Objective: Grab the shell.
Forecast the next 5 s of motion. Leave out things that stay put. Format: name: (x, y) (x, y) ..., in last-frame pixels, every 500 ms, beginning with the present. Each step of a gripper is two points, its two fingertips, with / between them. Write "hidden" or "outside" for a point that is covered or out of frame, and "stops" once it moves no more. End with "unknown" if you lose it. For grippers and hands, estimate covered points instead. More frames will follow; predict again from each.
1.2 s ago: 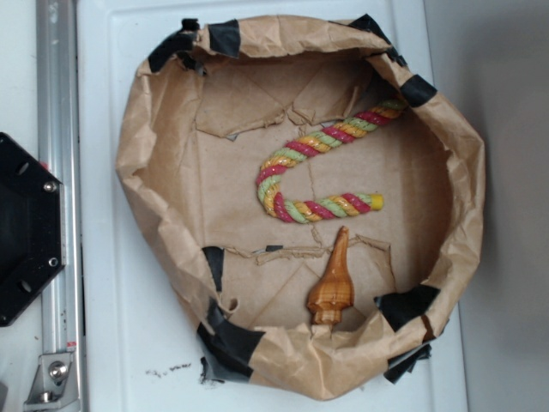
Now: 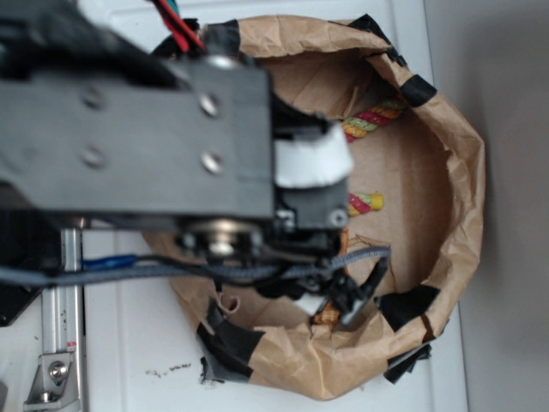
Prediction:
orange-brown spiral shell: (332, 286) (332, 286) (335, 284) (342, 278) hidden (346, 221) (346, 221) hidden hidden hidden (337, 263)
multicolored twisted rope: (320, 167) (320, 167) (320, 166) (320, 165) (320, 164) (320, 162) (320, 162) (322, 162) (327, 163) (333, 167) (337, 176)
black robot gripper: (296, 279)/(262, 180) (325, 290)/(288, 207) (346, 303)/(311, 229) (354, 319)/(327, 242) (337, 242)/(310, 167) (311, 186)/(281, 113) (310, 251)/(279, 167) (338, 259)/(307, 185) (357, 258)/(330, 193) (368, 268)/(349, 211) (309, 295)/(303, 250)

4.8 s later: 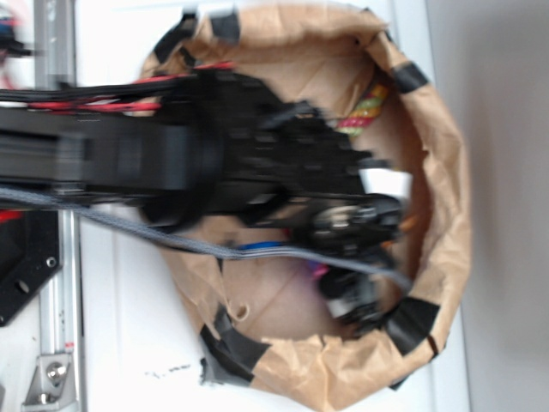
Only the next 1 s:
orange-brown spiral shell: (362, 252) (313, 258) (317, 179)
black robot gripper: (340, 285)/(329, 240) (278, 289)/(276, 244) (276, 210)/(276, 163)

